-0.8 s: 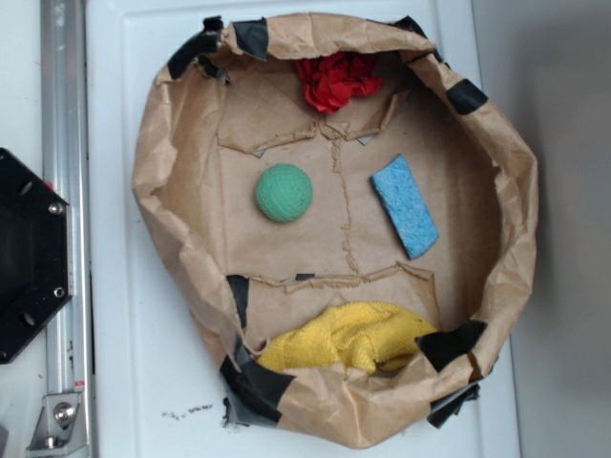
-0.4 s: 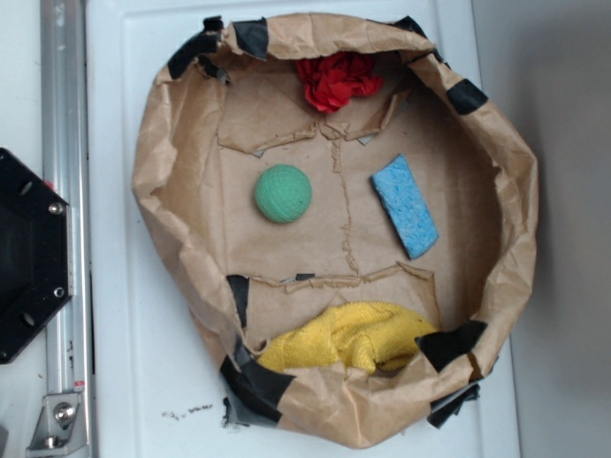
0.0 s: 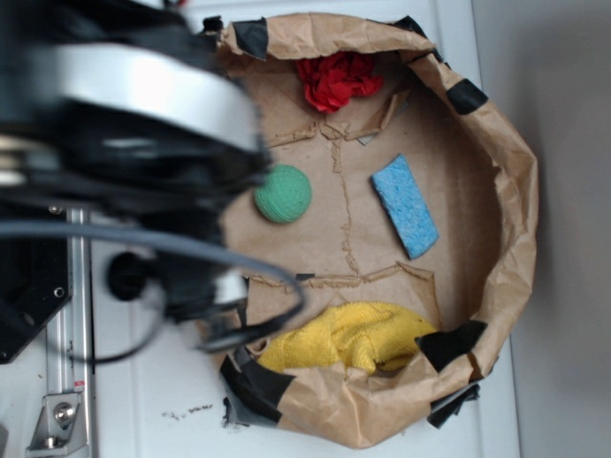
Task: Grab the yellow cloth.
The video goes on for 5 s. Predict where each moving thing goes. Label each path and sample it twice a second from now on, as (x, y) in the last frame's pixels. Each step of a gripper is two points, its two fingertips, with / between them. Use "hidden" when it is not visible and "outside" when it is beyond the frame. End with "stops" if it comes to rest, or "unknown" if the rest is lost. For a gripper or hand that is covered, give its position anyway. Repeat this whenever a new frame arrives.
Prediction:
yellow cloth: (347, 338) (346, 338) (345, 339) (344, 340) (342, 333) (341, 325) (339, 324) (338, 323) (336, 322) (363, 244) (397, 179)
robot gripper: (162, 177)/(172, 258) (196, 210)/(212, 283) (229, 244)/(252, 308) (263, 278)/(292, 333) (280, 282)/(318, 330) (290, 282)/(333, 323) (285, 292)/(317, 323) (279, 302)/(302, 324) (274, 312)/(286, 324) (307, 242)/(316, 255) (342, 186)/(347, 201)

